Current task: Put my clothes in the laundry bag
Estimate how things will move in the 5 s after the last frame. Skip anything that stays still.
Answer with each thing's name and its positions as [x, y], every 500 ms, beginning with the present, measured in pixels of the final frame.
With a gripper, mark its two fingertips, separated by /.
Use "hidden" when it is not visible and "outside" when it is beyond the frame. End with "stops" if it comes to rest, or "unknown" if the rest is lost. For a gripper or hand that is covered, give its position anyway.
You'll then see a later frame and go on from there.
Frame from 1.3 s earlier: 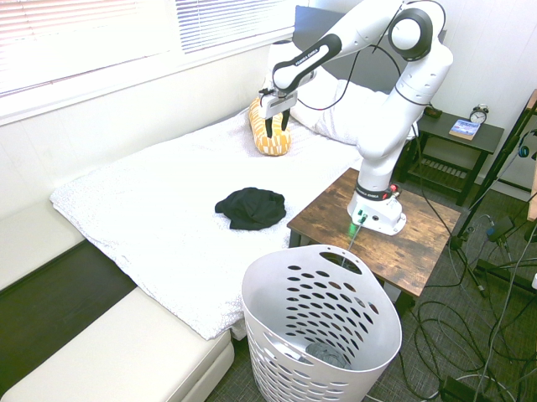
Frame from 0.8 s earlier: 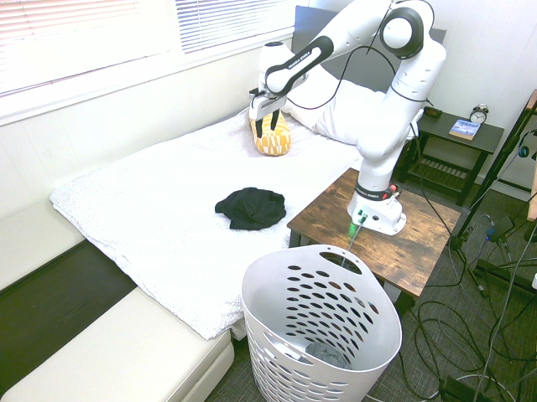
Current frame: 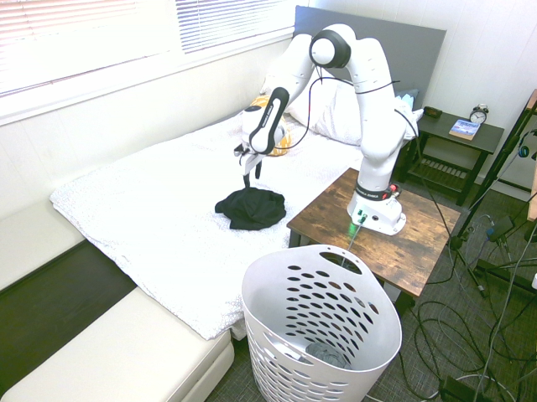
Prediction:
black garment: [251, 209] [251, 209] [251, 209] [249, 207] [242, 199] [236, 191] [239, 185] [255, 181] [277, 198] [303, 235] [330, 271]
robot gripper: [248, 188]/[257, 178] [251, 198]/[257, 190] [254, 209]/[257, 202] [254, 211]/[255, 205] [246, 196]/[247, 191] [237, 181]/[239, 178] [241, 163]/[241, 160] [263, 138]/[260, 136] [286, 148]/[282, 146] [311, 189]/[306, 185] [336, 229]/[331, 225]

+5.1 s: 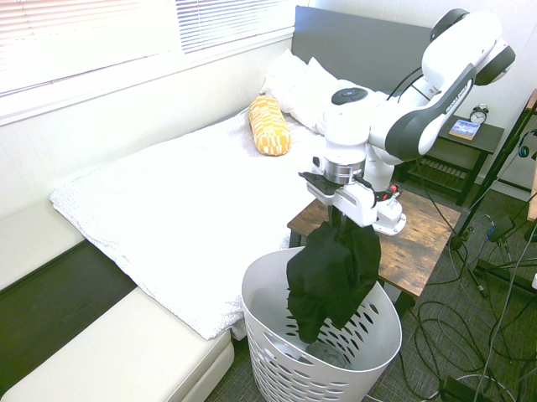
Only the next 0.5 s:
black garment: [333, 276] [318, 340]
robot gripper: [340, 234]/[334, 230] [310, 221]/[302, 207]

